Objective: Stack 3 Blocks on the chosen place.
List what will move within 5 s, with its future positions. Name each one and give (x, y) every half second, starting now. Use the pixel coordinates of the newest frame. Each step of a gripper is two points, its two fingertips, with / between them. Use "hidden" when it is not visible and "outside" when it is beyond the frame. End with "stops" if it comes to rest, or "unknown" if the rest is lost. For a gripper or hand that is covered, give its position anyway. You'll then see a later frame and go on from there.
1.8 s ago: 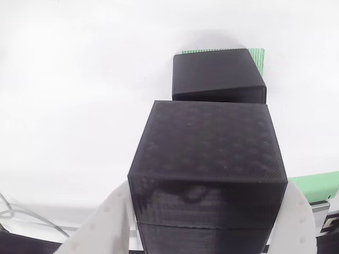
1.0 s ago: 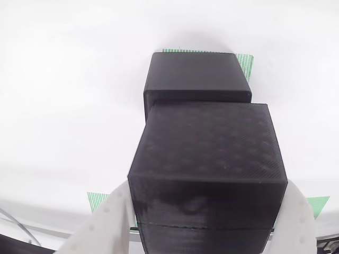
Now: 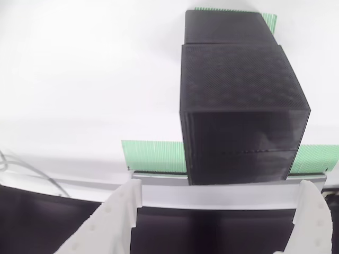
textured black block: (242, 113) hidden hidden hidden hidden hidden hidden (287, 60) (247, 76) (233, 73) (231, 71)
scuffed black block: hidden hidden (199, 114) (225, 143) (217, 151) (207, 151) stops
white gripper: (137, 180)/(304, 181) (137, 180)/(304, 181) (137, 180)/(304, 181) (137, 180)/(304, 181) (134, 181)/(296, 181) (131, 182)/(288, 182) stops

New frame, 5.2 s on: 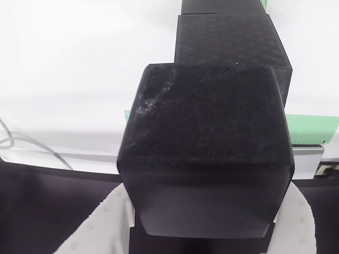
textured black block: (231, 71) (232, 62) (201, 87) (170, 112) (150, 133) (176, 138) (201, 142) (216, 145) stops
scuffed black block: (206, 151) (213, 149) (219, 151) (226, 152) (236, 155) (263, 160) (290, 165) (306, 168) stops
white gripper: (130, 182)/(287, 182) (135, 179)/(301, 180) (136, 180)/(253, 180) (136, 180)/(206, 181) (137, 180)/(167, 182) stops

